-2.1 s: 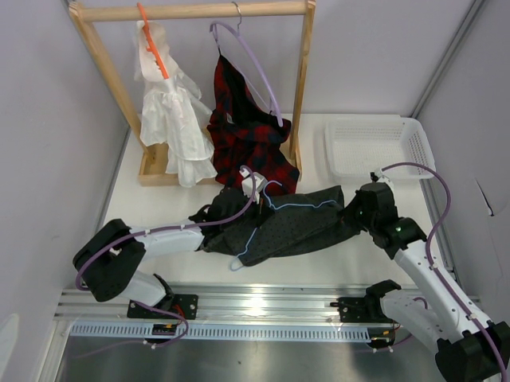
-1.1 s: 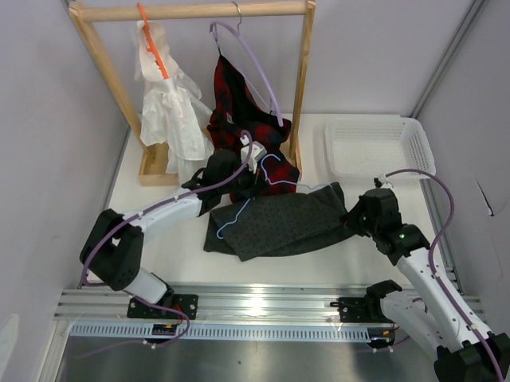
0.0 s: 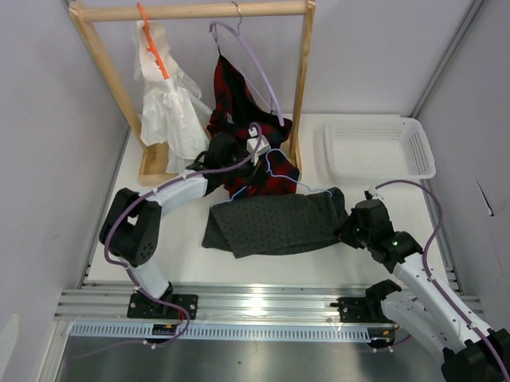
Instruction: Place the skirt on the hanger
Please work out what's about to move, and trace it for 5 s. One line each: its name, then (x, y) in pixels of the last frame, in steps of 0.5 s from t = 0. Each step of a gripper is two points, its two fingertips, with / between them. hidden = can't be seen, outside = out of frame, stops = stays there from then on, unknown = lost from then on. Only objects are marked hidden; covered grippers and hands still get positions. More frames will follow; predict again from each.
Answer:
dark grey dotted skirt: (275, 223) (276, 219) (278, 208) (271, 189) (254, 204) (237, 220) (213, 217) (196, 214) (189, 201) (186, 194) (198, 172)
light blue wire hanger: (269, 181) (273, 176) (274, 165) (266, 158) (247, 169) (227, 180) (201, 184) (178, 182) (165, 171) (162, 162) (175, 139)
white ruffled garment: (174, 111) (174, 111) (174, 111) (174, 111) (174, 111) (174, 111) (174, 111) (174, 111) (171, 108) (165, 101) (169, 98)
robot's left gripper: (270, 177)/(270, 177) (277, 173)/(277, 173) (277, 160)/(277, 160) (266, 155)/(266, 155) (261, 163)/(261, 163) (228, 174)/(228, 174) (192, 181)/(192, 181) (175, 174)/(175, 174) (162, 155)/(162, 155) (159, 149)/(159, 149) (181, 124)/(181, 124)
robot's right gripper: (337, 233)/(337, 233) (337, 236)/(337, 236) (336, 236)/(336, 236) (326, 226)/(340, 233) (339, 188)/(356, 196) (341, 159)/(357, 167) (339, 156)/(356, 164) (339, 156)/(356, 164) (336, 155)/(352, 163) (321, 151)/(338, 157) (322, 148)/(339, 153)

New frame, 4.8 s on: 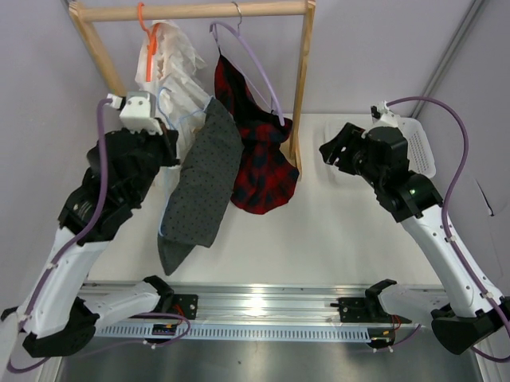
dark grey dotted skirt: (201, 180) (193, 155) (189, 139) (188, 121) (192, 112) (192, 104) (192, 101) (193, 103) (198, 106) stops
light blue wire hanger: (176, 146) (173, 121) (169, 103) (168, 86) (174, 76) (175, 67) (177, 64) (177, 65) (181, 67) stops
robot's left gripper: (175, 131)/(175, 131) (169, 103)/(169, 103) (165, 84)/(165, 84) (165, 61)/(165, 61) (173, 51)/(173, 51) (169, 39)/(169, 39) (175, 38)/(175, 38) (175, 43)/(175, 43) (172, 49)/(182, 49) (155, 49)/(182, 50) (181, 133)/(204, 138)
robot's right gripper: (322, 147)/(339, 153) (322, 148)/(340, 154) (321, 147)/(339, 153) (316, 143)/(333, 148) (313, 137)/(330, 141) (313, 133)/(330, 138) (313, 133)/(329, 137) (314, 138)/(329, 142) (314, 138)/(330, 142) (315, 138)/(332, 143) (323, 149)/(343, 156)

